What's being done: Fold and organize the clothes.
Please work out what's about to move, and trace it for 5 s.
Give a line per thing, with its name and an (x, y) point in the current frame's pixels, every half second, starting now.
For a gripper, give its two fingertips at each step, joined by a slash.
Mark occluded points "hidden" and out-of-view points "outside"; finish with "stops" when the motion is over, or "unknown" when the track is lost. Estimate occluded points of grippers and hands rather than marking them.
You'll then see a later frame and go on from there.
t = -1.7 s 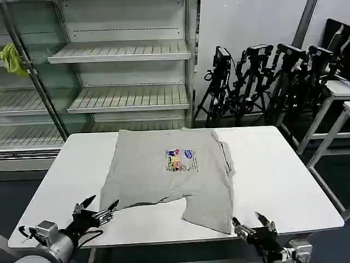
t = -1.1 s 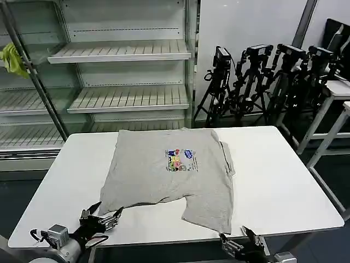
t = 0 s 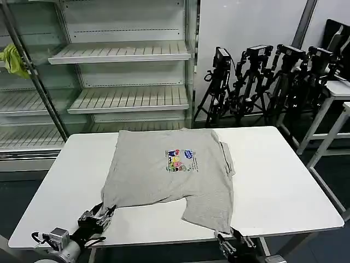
robot's left gripper: (108, 206)/(110, 207) (108, 208)/(109, 209) (108, 209)/(109, 209) (105, 208)/(106, 208) (101, 209)/(102, 210) (103, 199)/(104, 199) (105, 195)/(107, 196) (105, 196)/(107, 196) (106, 196)/(107, 197) (105, 195)/(106, 195) (106, 193)/(107, 194)
robot's right gripper: (221, 229)/(227, 227) (224, 227)/(228, 227) (226, 228)/(226, 228) (229, 228)/(229, 228) (235, 230)/(235, 230) (227, 213)/(248, 207) (223, 219)/(245, 213) (216, 227)/(236, 222) (219, 229)/(221, 229) (221, 230)/(221, 230) (225, 222)/(225, 222)

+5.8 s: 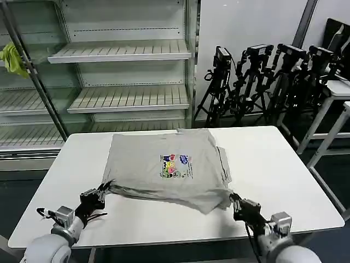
gray printed T-shirt: (168, 168) (167, 161) (166, 157) stops
robot's left gripper: (109, 179)/(110, 180) (110, 166)/(111, 166) (111, 157)/(112, 157) (102, 156)/(119, 161) (96, 153)/(113, 158) (98, 166)/(116, 171) (100, 171)/(117, 175) (99, 171)/(116, 176) (102, 176)/(119, 180) (103, 180)/(120, 184) (96, 173)/(114, 177)
robot's right gripper: (228, 186)/(228, 186) (225, 160)/(225, 160) (217, 149)/(217, 149) (207, 152)/(223, 146) (218, 151)/(235, 145) (216, 171)/(233, 164) (213, 180)/(230, 173) (212, 182)/(229, 176) stops

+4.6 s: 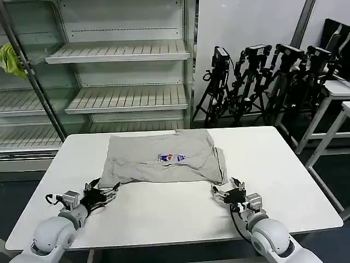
gray printed T-shirt: (164, 158) (164, 159) (164, 159) (164, 159) (163, 160) (163, 161) (163, 161) (163, 162) (163, 164) (164, 167) (168, 179)
robot's left gripper: (102, 179)/(119, 183) (97, 173)/(115, 177) (101, 176)/(118, 180) (111, 181)/(112, 181) (109, 181)/(110, 182) (109, 184)/(110, 184) (110, 186)/(111, 186) (111, 187)/(112, 187) (111, 188)/(112, 188) (106, 190)/(107, 191) (103, 203)/(105, 203)
robot's right gripper: (214, 185)/(231, 179) (213, 185)/(229, 178) (214, 184)/(230, 177) (223, 182)/(223, 182) (224, 183)/(224, 183) (216, 184)/(232, 177) (212, 183)/(229, 175) (215, 178)/(218, 177) (218, 179)/(218, 179) (225, 186)/(225, 186) (240, 198)/(240, 198)

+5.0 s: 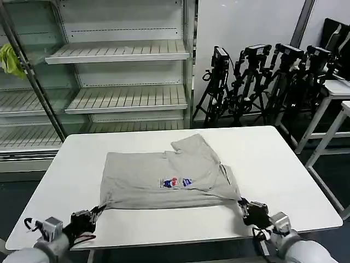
gray printed T-shirt: (168, 179) (171, 192) (170, 199) stops
robot's left gripper: (103, 203)/(105, 203) (101, 223)/(102, 224) (91, 226)/(112, 235) (87, 221)/(109, 230) (87, 202)/(108, 211) (85, 179)/(103, 186) (86, 171)/(103, 176) (89, 168)/(105, 173) (97, 168)/(112, 173) (101, 169)/(112, 172) (104, 170)/(105, 171)
robot's right gripper: (240, 198)/(240, 198) (246, 209)/(246, 209) (238, 220)/(256, 207) (238, 217)/(257, 203) (242, 186)/(261, 174) (235, 155)/(252, 150) (210, 143)/(224, 139) (196, 138)/(210, 132) (192, 141)/(205, 135) (193, 146)/(206, 140) (200, 145)/(200, 145)

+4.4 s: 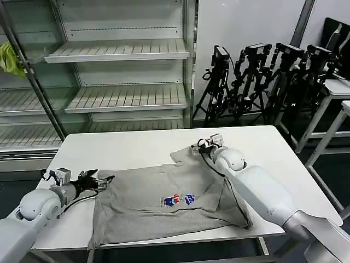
robot's left gripper: (99, 168)/(114, 173) (104, 170)/(106, 171) (106, 171)/(106, 172) (105, 172)/(105, 172) (103, 173)/(104, 173) (102, 175)/(103, 175) (102, 176)/(103, 176) (102, 174)/(103, 174) (101, 171)/(101, 172) (98, 172)/(99, 172) (103, 176)/(103, 177)
robot's right gripper: (193, 145)/(207, 139) (199, 145)/(200, 144) (201, 145)/(201, 145) (197, 147)/(210, 141) (196, 149)/(210, 143) (197, 151)/(204, 147) (202, 150)/(202, 150) (203, 146)/(203, 146) (207, 141)/(207, 141) (218, 147)/(218, 147) (226, 162)/(226, 162)

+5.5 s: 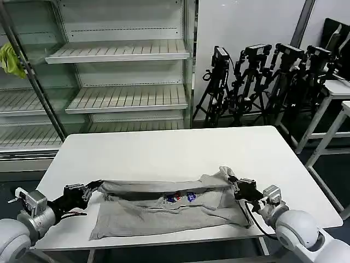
robot's left gripper: (102, 179)/(103, 180) (99, 188)/(100, 189) (91, 194)/(106, 203) (84, 184)/(102, 195) (76, 183)/(95, 190) (87, 196)/(105, 198) (97, 203)/(114, 205) (102, 204)/(119, 205) (111, 203)/(112, 203) (112, 203)/(112, 203) (108, 201)/(108, 201)
robot's right gripper: (227, 175)/(227, 175) (229, 183)/(229, 183) (221, 194)/(237, 183) (225, 190)/(241, 179) (242, 157)/(262, 148) (243, 150)/(264, 142) (242, 150)/(265, 142) (241, 152)/(263, 146) (238, 156)/(260, 150) (237, 159)/(258, 152) (235, 161)/(257, 155)

